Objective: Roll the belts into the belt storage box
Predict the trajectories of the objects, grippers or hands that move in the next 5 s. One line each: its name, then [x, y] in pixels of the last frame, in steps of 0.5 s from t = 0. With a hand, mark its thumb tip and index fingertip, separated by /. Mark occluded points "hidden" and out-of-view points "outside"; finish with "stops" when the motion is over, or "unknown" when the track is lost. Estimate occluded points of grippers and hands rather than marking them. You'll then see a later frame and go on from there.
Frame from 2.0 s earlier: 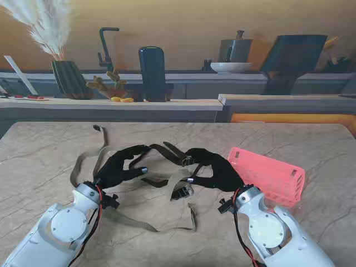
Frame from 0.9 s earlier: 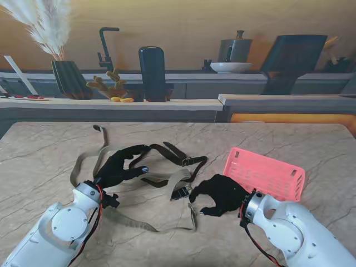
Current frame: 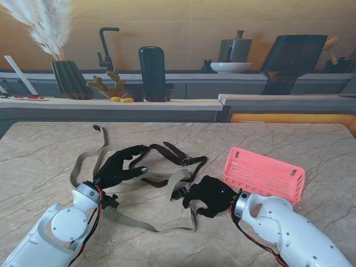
khaki woven belt: [114, 192] [114, 192] [114, 194] [116, 188] [117, 183] [118, 181] [119, 179] [119, 179] [122, 179] stops
left hand: [147, 170]/[150, 148] [146, 169]/[149, 148] [147, 170]/[151, 149] [163, 179]/[167, 161] [172, 192]/[179, 174] [175, 193]/[180, 177] [177, 192]/[180, 178] [178, 189]/[178, 177] [179, 179]/[177, 169] [177, 176]/[175, 166] [175, 174]/[174, 165]
right hand: [197, 211]/[185, 207] [196, 216]/[187, 214] [193, 217]/[189, 215] [198, 200]/[194, 195] [196, 180]/[191, 173] [191, 171]/[187, 163] [186, 165]/[183, 157] [179, 157]/[176, 149] [171, 144]/[170, 135] [177, 154]/[173, 138] [173, 159]/[170, 142]

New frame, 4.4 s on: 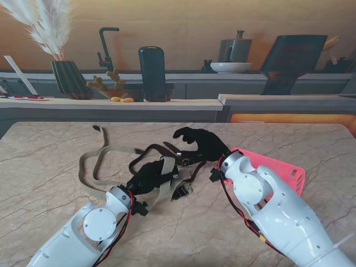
khaki woven belt: [123, 179] [123, 179] [123, 179] [123, 179] [123, 176] [124, 173] stops
left hand: [177, 176]/[175, 166] [175, 174]/[174, 165] [173, 173]/[173, 163] [171, 172]/[172, 162] [175, 173]/[172, 162] [176, 173]/[171, 159] [174, 172]/[170, 150] [174, 173]/[170, 151] [175, 171]/[170, 155] [174, 169]/[170, 155] [173, 167]/[168, 156]
right hand: [178, 154]/[174, 137] [173, 158]/[170, 142] [169, 163]/[167, 146] [164, 167]/[164, 151] [169, 163]/[165, 151] [174, 158]/[168, 149] [176, 153]/[175, 143] [175, 150]/[178, 140] [170, 154]/[171, 143] [168, 153]/[170, 142] [169, 149]/[169, 139]

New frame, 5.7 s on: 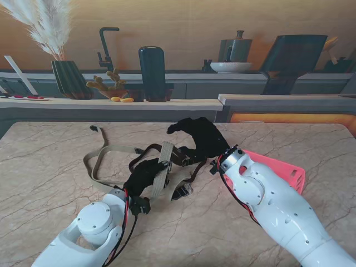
khaki woven belt: [125, 171] [126, 170] [126, 168] [128, 164] [131, 160] [131, 158] [134, 156] [135, 155] [135, 156] [132, 155] [131, 156]
left hand: [167, 163]/[165, 160] [170, 156]/[168, 158] [172, 153]/[169, 155] [174, 151]/[165, 145] [172, 153]/[161, 142] [173, 155]/[162, 140] [167, 157]/[158, 143] [161, 155]/[156, 143] [164, 156]/[158, 145] [164, 146]/[153, 136] [165, 146]/[153, 135]
right hand: [179, 150]/[168, 132] [177, 154]/[166, 142] [177, 150]/[168, 143] [181, 144]/[175, 137] [186, 135]/[183, 128] [188, 134]/[186, 126] [194, 130]/[193, 123] [197, 130]/[195, 122] [193, 130]/[191, 123] [176, 135]/[177, 128] [169, 141]/[169, 132]

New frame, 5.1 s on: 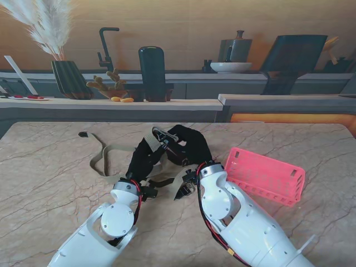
khaki woven belt: [131, 156] [130, 158] [129, 159] [129, 159] [129, 160] [130, 160] [131, 161] [132, 160] [134, 159] [140, 152] [145, 150]
left hand: [165, 146]/[153, 135] [169, 146]/[157, 129] [171, 147]/[160, 124] [169, 146]/[164, 130] [171, 149]/[165, 138] [171, 152]/[168, 139] [171, 155]/[170, 140] [172, 156]/[172, 139] [173, 156]/[173, 138] [175, 158]/[171, 139] [173, 161]/[171, 142]
right hand: [167, 142]/[167, 133] [164, 146]/[165, 135] [161, 149]/[163, 137] [161, 152]/[163, 138] [160, 162]/[162, 139] [161, 166]/[164, 141] [161, 170]/[166, 143] [163, 162]/[169, 141] [164, 153]/[171, 138] [173, 137]/[182, 124] [185, 131]/[197, 120]

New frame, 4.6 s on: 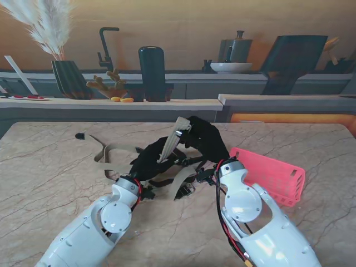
khaki woven belt: [142, 150] [146, 150] [142, 153] [139, 156] stops
left hand: [176, 159]/[171, 139] [172, 162]/[171, 142] [172, 161]/[169, 132] [171, 160]/[166, 123] [171, 163]/[165, 125] [174, 161]/[168, 127] [176, 160]/[170, 126] [176, 158]/[172, 140] [174, 156]/[171, 140] [171, 153]/[170, 140] [173, 156]/[172, 137]
right hand: [176, 132]/[186, 120] [188, 131]/[200, 120] [180, 136]/[190, 131] [172, 141]/[181, 141] [169, 146]/[176, 146] [168, 150]/[175, 150] [166, 154]/[173, 154] [170, 157]/[174, 153] [174, 159]/[177, 153] [179, 160]/[181, 153] [177, 160]/[180, 150]

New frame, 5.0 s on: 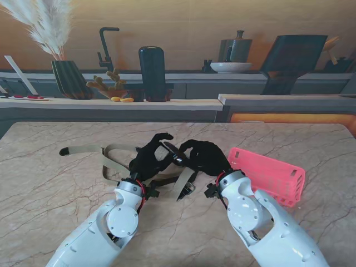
khaki woven belt: [139, 159] [140, 159] [140, 159] [143, 158] [146, 157] [148, 156] [149, 156] [150, 155] [151, 154] [157, 151] [156, 153]
left hand: [173, 156]/[172, 137] [172, 158]/[174, 134] [174, 160]/[175, 135] [176, 160]/[175, 134] [179, 161]/[172, 141] [178, 158]/[171, 145] [177, 156]/[170, 145] [177, 158]/[171, 145] [177, 162]/[173, 145] [175, 161]/[172, 143] [176, 161]/[173, 138]
right hand: [177, 160]/[180, 150] [167, 158]/[172, 148] [158, 158]/[165, 145] [164, 154]/[173, 143] [171, 149]/[179, 139] [176, 144]/[183, 135] [177, 143]/[183, 133] [177, 143]/[185, 132] [179, 145]/[187, 131] [187, 134]/[198, 121] [184, 134]/[196, 127]

